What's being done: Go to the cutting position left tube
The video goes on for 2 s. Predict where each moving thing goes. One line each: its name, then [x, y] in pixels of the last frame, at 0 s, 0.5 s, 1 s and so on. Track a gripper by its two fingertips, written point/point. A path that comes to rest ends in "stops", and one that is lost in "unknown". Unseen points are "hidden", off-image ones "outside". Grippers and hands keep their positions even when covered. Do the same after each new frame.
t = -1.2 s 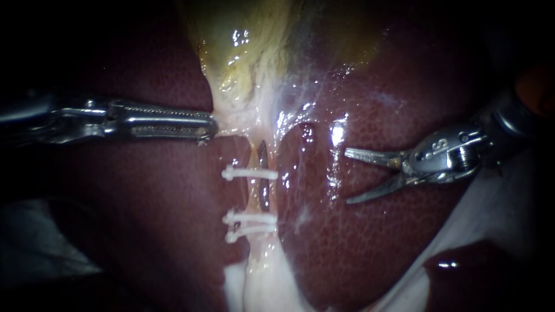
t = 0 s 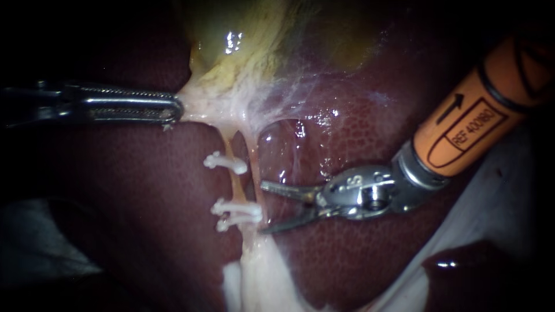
right gripper: [261, 185]/[258, 231] [249, 183]/[246, 228] [238, 181]/[234, 225] [215, 178]/[213, 219] [192, 173]/[191, 212]

